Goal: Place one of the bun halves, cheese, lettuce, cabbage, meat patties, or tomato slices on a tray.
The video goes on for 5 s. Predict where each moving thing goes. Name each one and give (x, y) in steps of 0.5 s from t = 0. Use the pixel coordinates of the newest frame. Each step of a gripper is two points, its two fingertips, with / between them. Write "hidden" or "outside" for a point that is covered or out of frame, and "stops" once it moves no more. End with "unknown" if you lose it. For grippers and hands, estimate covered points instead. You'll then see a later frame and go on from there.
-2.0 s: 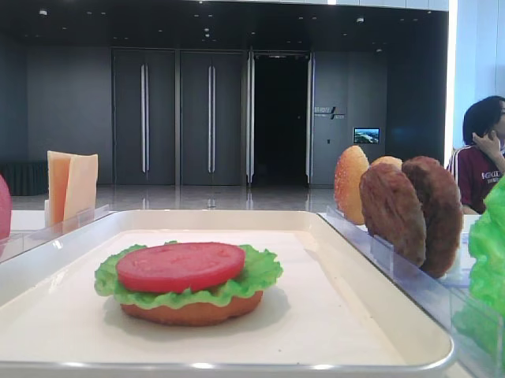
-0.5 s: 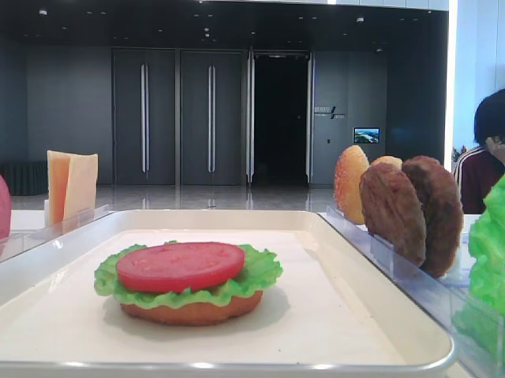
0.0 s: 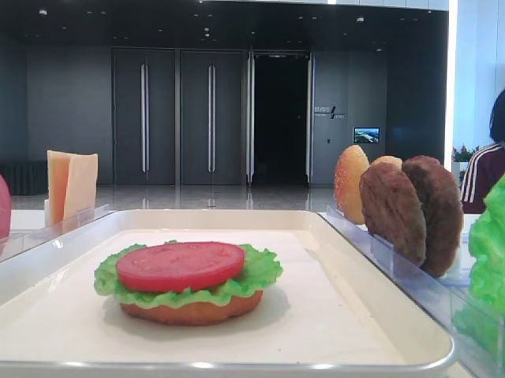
brown meat patty: (393, 214) (393, 214) (393, 214) (393, 214) (393, 214) (393, 214) (393, 214) (393, 214) (393, 214) (393, 214) (378, 175)
robot's right gripper: outside outside outside (393, 59)/(456, 72) (321, 90)/(385, 104) (316, 135)/(377, 146) (324, 154)/(383, 160) (326, 178)/(386, 181) (329, 180)/(387, 182) (340, 206)/(390, 205) (366, 213)/(383, 212)

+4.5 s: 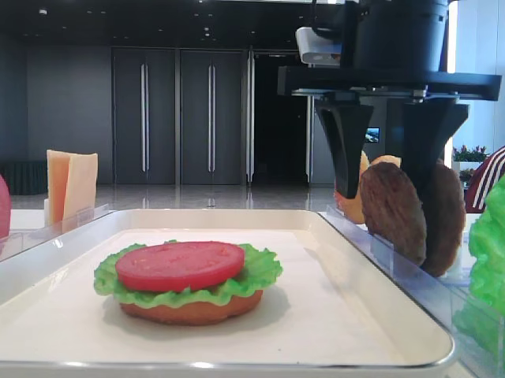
brown meat patty: (393, 214) (377, 173) (362, 132) (346, 91) (199, 38) (160, 70) (157, 130) (154, 190) (158, 210) (165, 215) (168, 226)
robot's right gripper: (340, 208)/(389, 206) (366, 213)/(384, 212) (366, 170)/(383, 170) (325, 78)/(343, 84) outside/(200, 3) (102, 50)/(118, 70) (99, 152)/(116, 169) (143, 181)/(158, 195) (159, 185)/(174, 198) (161, 187)/(175, 201) (162, 203)/(177, 216)

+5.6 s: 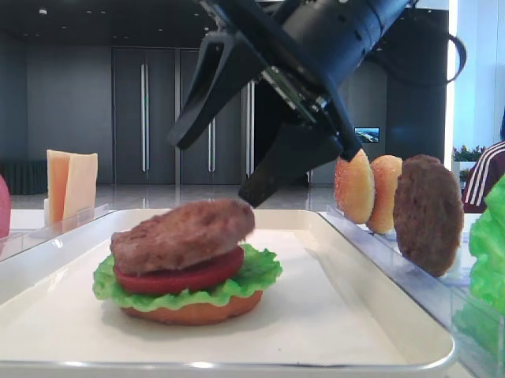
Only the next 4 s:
brown meat patty: (182, 236) (189, 248) stops
robot's right gripper: (174, 161)/(227, 202) (278, 61)/(326, 86) (469, 72)/outside outside outside outside outside outside outside

